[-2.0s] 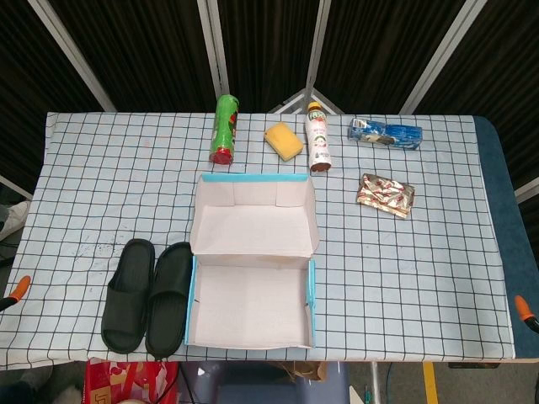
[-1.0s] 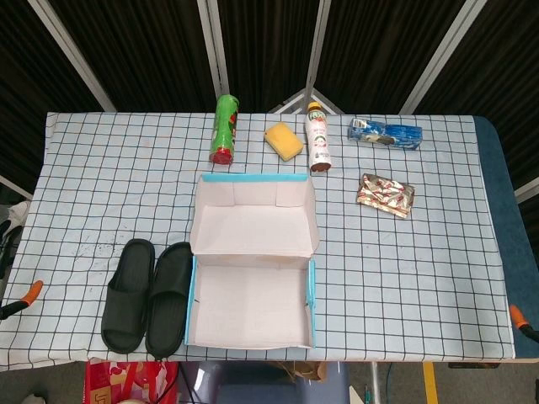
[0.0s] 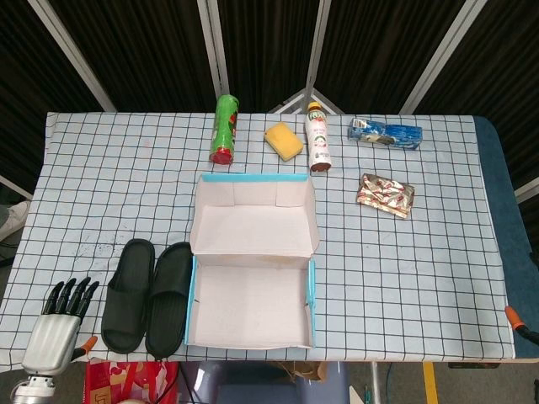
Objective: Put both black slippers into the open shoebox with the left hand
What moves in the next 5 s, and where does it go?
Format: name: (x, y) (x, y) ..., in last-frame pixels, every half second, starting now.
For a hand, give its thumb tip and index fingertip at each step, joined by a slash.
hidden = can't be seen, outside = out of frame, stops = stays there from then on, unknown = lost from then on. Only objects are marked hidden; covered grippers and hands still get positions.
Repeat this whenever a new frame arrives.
black slipper: (128, 295) (128, 295) (128, 295) (127, 295) (119, 290) (104, 264) (119, 207) (219, 238) (238, 251) (250, 259) (256, 266)
left robot hand: (96, 337)/(98, 282) (113, 329)/(120, 274) (116, 334)/(121, 284) (115, 332)/(118, 284) (106, 326)/(106, 282) (89, 303)/(87, 264) (89, 249)/(107, 225) (173, 246)/(239, 251) (196, 254)/(251, 262) (211, 260)/(260, 274) (217, 268)/(263, 285)

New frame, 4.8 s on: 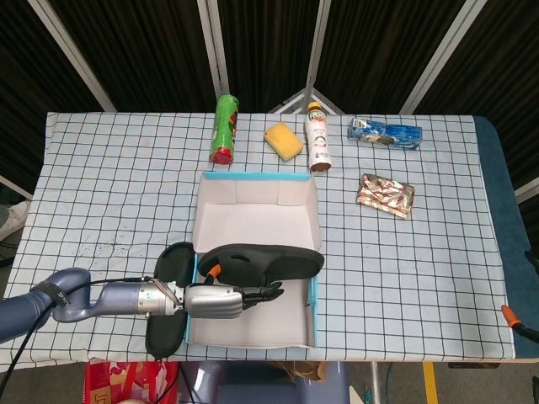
black slipper: (258, 264) (254, 268) (248, 269) (243, 272) (240, 276) (237, 278) (236, 275) (239, 270) stops
open shoebox with blue edges: (255, 260) (253, 259) (250, 259) (246, 260) (243, 260) (240, 261) (236, 259) (238, 256) (243, 255) stops
left robot hand: (219, 266)/(266, 284) (213, 272)/(258, 288) (210, 278)/(254, 287) (208, 283)/(252, 286) (208, 287)/(252, 287) (208, 290)/(251, 286) (208, 289)/(249, 284) (211, 285)/(252, 279) (214, 283)/(257, 275) (211, 281)/(255, 266) (189, 281)/(216, 244)

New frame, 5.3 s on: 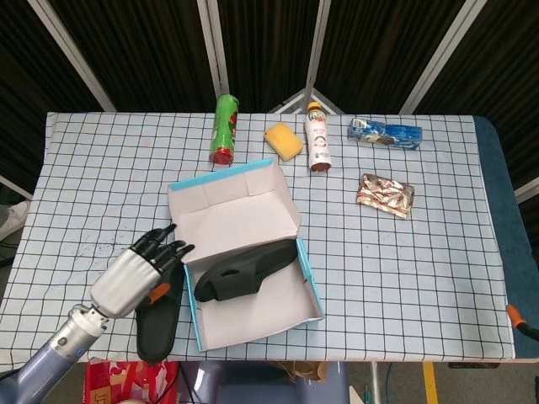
black slipper: (159, 303) (159, 303) (159, 303) (159, 303) (159, 304) (158, 306) (154, 307) (138, 297) (100, 272) (138, 227) (232, 257)
left robot hand: (168, 285)/(175, 226) (124, 297)/(132, 248) (132, 296)/(143, 246) (144, 301)/(157, 249) (154, 301)/(165, 252) (158, 301)/(164, 261) (155, 300)/(159, 264) (140, 292)/(143, 254) (99, 277)/(110, 226) (138, 242)/(166, 185) (243, 270)/(289, 232)
right robot hand: (509, 306)/(532, 252) (505, 306)/(527, 252) (504, 306)/(524, 252) (504, 306)/(523, 252) (504, 306)/(523, 252) (503, 306)/(522, 253) (501, 306)/(519, 253) (501, 307)/(519, 253) (501, 308)/(520, 254) (507, 309)/(530, 255) (511, 308)/(537, 256)

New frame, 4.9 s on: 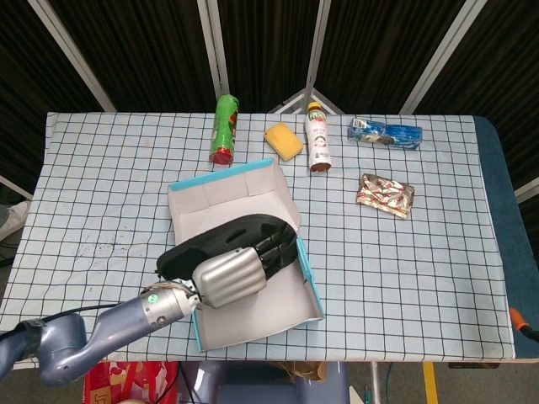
black slipper: (227, 251) (250, 275) (263, 287) (261, 291) (254, 292) (252, 295) (250, 295) (250, 294) (251, 300) stops
left robot hand: (237, 265)/(284, 227) (264, 287)/(309, 252) (279, 300)/(323, 273) (277, 305)/(321, 282) (269, 304)/(313, 281) (266, 306)/(310, 282) (264, 305)/(308, 281) (262, 304)/(304, 278) (258, 311)/(296, 284) (229, 299)/(257, 252) (115, 275)/(109, 221)

